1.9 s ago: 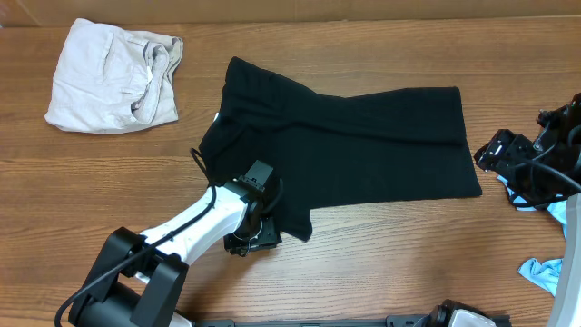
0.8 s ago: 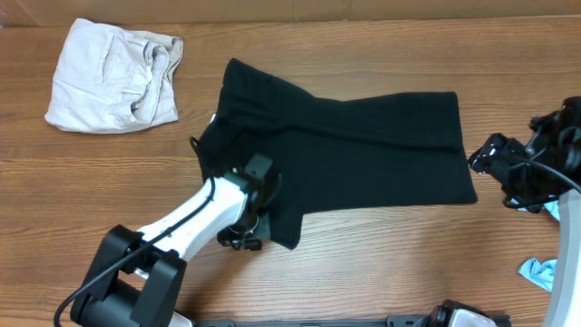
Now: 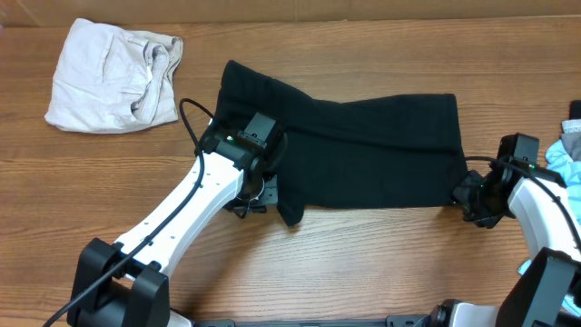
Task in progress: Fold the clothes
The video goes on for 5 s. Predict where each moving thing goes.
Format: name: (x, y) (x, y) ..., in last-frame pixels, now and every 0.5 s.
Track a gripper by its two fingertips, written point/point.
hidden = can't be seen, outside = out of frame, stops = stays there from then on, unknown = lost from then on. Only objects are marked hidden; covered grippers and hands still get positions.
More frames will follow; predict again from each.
black t-shirt: (323, 151) (323, 151) (324, 146) (320, 145) (315, 138) (314, 137) (314, 138) (312, 138) (310, 137) (310, 137) (329, 141)
robot's left gripper: (257, 204)/(257, 204) (256, 202)/(257, 202) (247, 198)/(248, 198) (223, 172)/(223, 172) (224, 160)/(224, 160) (227, 128)/(227, 128) (241, 111)/(244, 110) (214, 109)/(256, 106) (194, 99)/(239, 95) (194, 101)/(239, 98) (193, 103)/(239, 100)
robot's right gripper: (451, 199)/(465, 212) (450, 200)/(462, 212) (457, 202)/(457, 203) (452, 215)/(452, 215) (462, 194)/(462, 194) (455, 155)/(456, 155) (431, 145)/(431, 146) (422, 123)/(455, 143) (430, 138)/(466, 156) (432, 148)/(453, 158) (464, 163)/(464, 164)

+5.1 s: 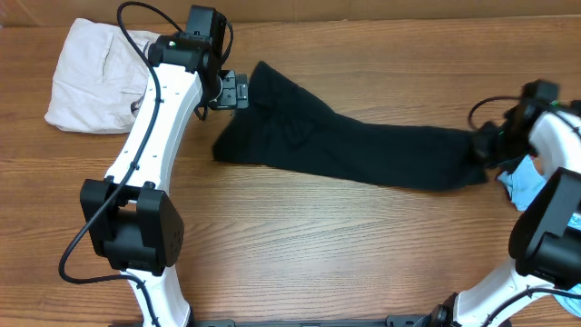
black t-shirt: (334, 142) (323, 138) (318, 138) (318, 138) (318, 138) (316, 138) (305, 140) (295, 141) (297, 141) (317, 140) (320, 140)
robot's left gripper: (193, 103)/(238, 100) (193, 106)/(238, 103) (193, 108)/(238, 105) (206, 97)/(249, 99) (240, 107)/(274, 116) (256, 125)/(267, 128) (237, 131)/(238, 131) (231, 131)/(232, 131) (271, 110)/(272, 110) (322, 114)/(322, 114) (322, 111)/(322, 112)
robot's right gripper: (474, 156)/(474, 156) (422, 137)/(423, 138) (358, 132)/(368, 134) (342, 125)/(377, 133) (393, 108)/(433, 121) (395, 105)/(435, 116) (404, 116)/(404, 116) (366, 152)/(366, 152) stops

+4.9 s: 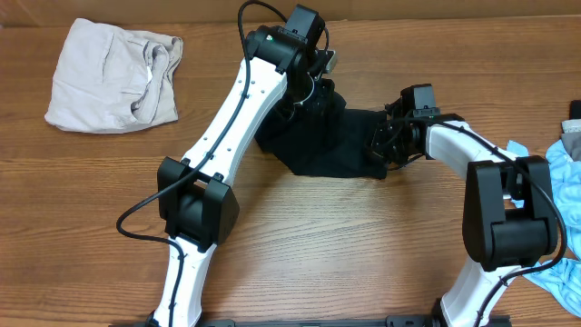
black t-shirt: (320, 140) (318, 140) (282, 138) (279, 139) (309, 137) (332, 142) (326, 144) (309, 144) stops
robot's left gripper: (322, 112)/(322, 112) (311, 118)/(311, 118) (212, 115)/(216, 114) (215, 110)/(216, 110) (316, 108)/(316, 108) (346, 110)/(346, 110) (315, 133)/(315, 133) (240, 127)/(242, 127) (227, 145)/(257, 145) (218, 125)/(259, 124) (221, 141)/(259, 140)
robot's right gripper: (363, 152)/(363, 152) (363, 152)/(363, 152) (362, 152)/(362, 152) (359, 152)/(359, 153) (361, 153)/(361, 153) (464, 69)/(464, 69) (458, 99)/(458, 99) (407, 128)/(407, 129) (405, 132)/(405, 132) stops

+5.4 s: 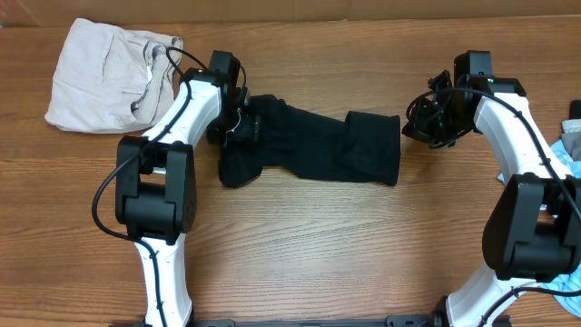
black t-shirt: (307, 144) (298, 147) (292, 148) (305, 149) (330, 152) (334, 152) (333, 142) stops
robot's left gripper: (233, 142)/(257, 141) (244, 148)/(244, 147) (233, 142)/(233, 142) (269, 128)/(270, 128) (334, 128)/(335, 128) (327, 137)/(366, 145) (342, 99)/(385, 107) (204, 45)/(253, 34) (150, 58)/(199, 41) (151, 66)/(199, 51) (150, 66)/(199, 51)
robot's right gripper: (404, 133)/(406, 134) (405, 133)/(405, 133) (372, 144)/(372, 144) (366, 151)/(366, 151) (365, 150)/(365, 150) (366, 147)/(366, 147) (423, 100)/(425, 102) (364, 134)/(381, 138) (329, 157)/(351, 151) (329, 156)/(349, 151) (325, 159)/(347, 153)

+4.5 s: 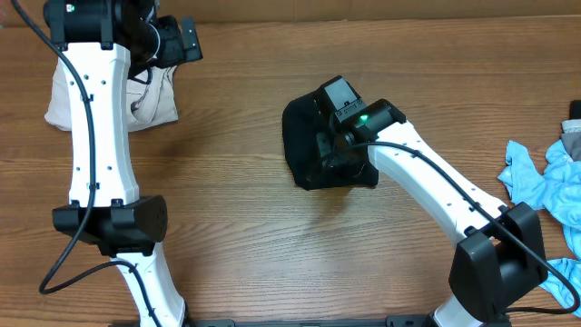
black t-shirt: (330, 139) (330, 139) (330, 139) (332, 139) (336, 140) (338, 140) (338, 140) (338, 140) (337, 140) (295, 139) (270, 140)
robot's left gripper: (151, 66)/(199, 51) (150, 66)/(199, 51) (150, 67)/(199, 52) (150, 67)/(199, 53) (150, 67)/(199, 54) (185, 76)/(233, 76) (285, 133)/(321, 146) (291, 158)/(317, 171) (291, 164)/(303, 171) (231, 147)/(247, 156) (198, 106)/(238, 124)
robot's right gripper: (329, 156)/(349, 151) (325, 159)/(347, 153) (329, 168)/(350, 162) (383, 160)/(383, 160) (391, 163)/(408, 166) (385, 124)/(424, 129) (415, 104)/(456, 115) stops

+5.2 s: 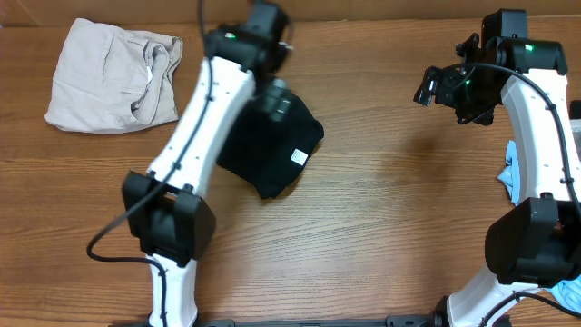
black t-shirt: (268, 141) (266, 141) (261, 143) (254, 146) (209, 98) (125, 46) (75, 45) (89, 56) (104, 67) (118, 70) (121, 70)
robot's left gripper: (242, 86)/(282, 110) (290, 136)/(321, 166) (275, 148)/(305, 174) (285, 159)/(286, 160) (238, 67)/(240, 68) (109, 22)/(112, 23) (82, 33)/(85, 35) (104, 58)/(106, 59) (160, 40)/(197, 51) (98, 18)/(145, 14) (123, 78)/(163, 75)

